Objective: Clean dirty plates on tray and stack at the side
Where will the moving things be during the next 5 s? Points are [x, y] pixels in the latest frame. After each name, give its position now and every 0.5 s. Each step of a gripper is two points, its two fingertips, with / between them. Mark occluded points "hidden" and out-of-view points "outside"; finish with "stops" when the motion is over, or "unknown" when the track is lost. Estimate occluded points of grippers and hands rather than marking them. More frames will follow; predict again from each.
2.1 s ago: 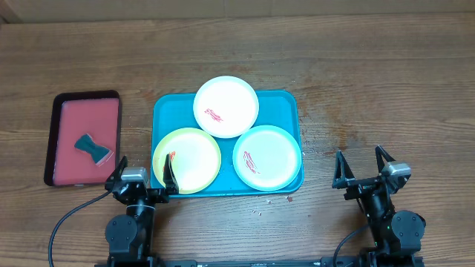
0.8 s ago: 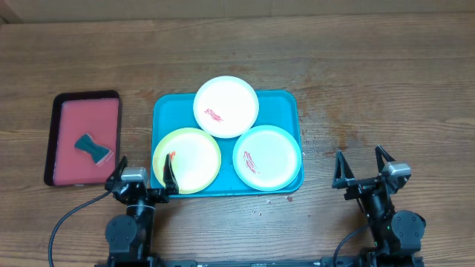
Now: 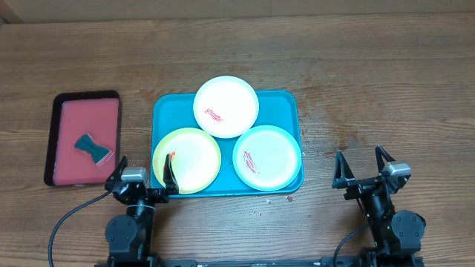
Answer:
robot's left gripper: [127, 157]/[167, 156] [128, 157]/[168, 156] [174, 155]/[201, 170] [176, 156]/[206, 176] [148, 155]/[188, 167] [135, 160]/[177, 166] [125, 151]/[168, 153] [127, 126]/[171, 129] [104, 140]/[147, 127] [100, 120]/[140, 102] [82, 117]/[113, 95]

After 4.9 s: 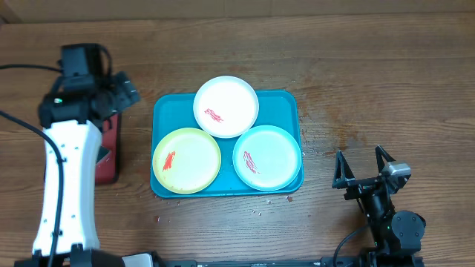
robot's left gripper: [90, 111]/[124, 90] [90, 130]/[107, 113] [81, 145]/[96, 123] [81, 148]/[95, 126] [80, 146]/[95, 121] [75, 155]/[89, 132] [87, 161]/[100, 138] [100, 159]/[101, 157] [86, 162]/[102, 133] [84, 155]/[93, 139] [77, 151]/[83, 140]

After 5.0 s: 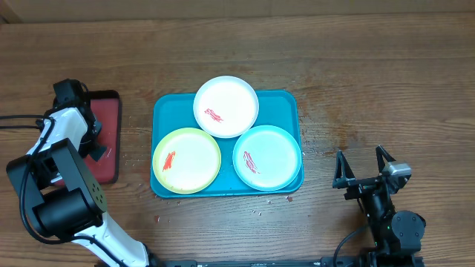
green and pink sponge: [92, 148] [92, 148] [92, 148] [92, 148] [92, 149] [93, 149] [92, 151] [89, 149] [74, 139] [88, 145] hidden
robot's left gripper: [77, 151]/[83, 140] [78, 163]/[95, 135] [87, 153]/[93, 142] [79, 160]/[91, 138] [81, 168]/[98, 140] [100, 161]/[109, 146] [94, 160]/[101, 149] [94, 158]/[95, 158] [77, 136]/[77, 136] [95, 146]/[95, 146] [85, 150]/[85, 150]

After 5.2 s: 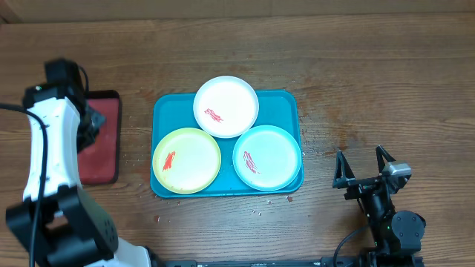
robot's left gripper: [86, 141]/[86, 141] [168, 149]/[168, 149] [195, 157]/[198, 157] [169, 149]/[196, 145] [147, 152]/[185, 137] [150, 159]/[188, 145] stops
robot's right gripper: [340, 152]/[377, 148] [340, 152]/[377, 148] [340, 152]/[377, 148] [340, 152]/[377, 148] [340, 150]/[377, 143] [360, 182]/[381, 146] [335, 123]/[365, 120] [254, 134]/[273, 134] [227, 146]/[238, 145] [215, 153]/[226, 151] [215, 159]/[225, 157]

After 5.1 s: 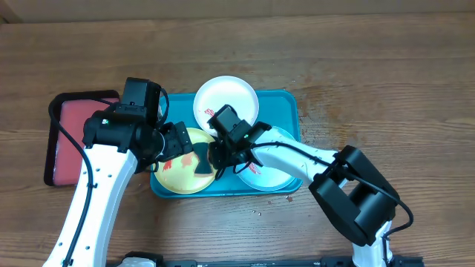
green and pink sponge: [203, 159] [203, 159] [205, 159] [207, 159] [206, 159] [205, 159] [204, 159] [198, 160] [179, 160] [164, 160] [160, 161]
robot's left gripper: [154, 159]/[188, 145] [161, 153]/[185, 145] [181, 154]/[198, 150] [187, 155]/[203, 152] [190, 161]/[205, 158] [193, 159]/[204, 157] [199, 156]/[211, 153] [198, 163]/[199, 163] [162, 161]/[163, 161] [181, 149]/[181, 149] [188, 158]/[188, 158]

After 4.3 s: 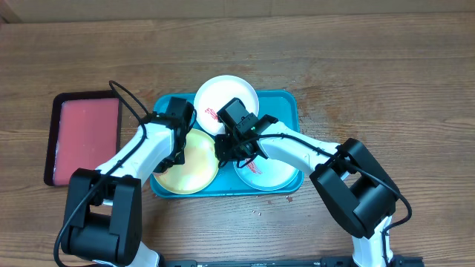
green and pink sponge: [165, 160] [162, 161] [158, 161] [154, 162] [164, 153] [159, 154] [139, 136] [108, 144] [90, 149] stops
yellow plate: [186, 161] [184, 162] [183, 162] [182, 163] [183, 162] [184, 162] [191, 159] [201, 140] [210, 125] [215, 114] [227, 102]
robot's left gripper: [156, 161]/[156, 161] [196, 150]/[196, 150] [176, 163]/[176, 163] [151, 164]/[151, 164] [174, 153]/[174, 153] [154, 162]/[155, 162] [144, 123]/[145, 123] [107, 138]/[107, 138] [87, 146]/[87, 146] stops
robot's right gripper: [220, 156]/[225, 156] [221, 156]/[225, 155] [221, 156]/[224, 155] [218, 158]/[222, 157] [219, 157]/[223, 157] [218, 157]/[223, 156] [225, 158]/[225, 158] [232, 119]/[232, 119] [239, 104]/[239, 104] [237, 91]/[237, 91] [242, 91]/[242, 91]

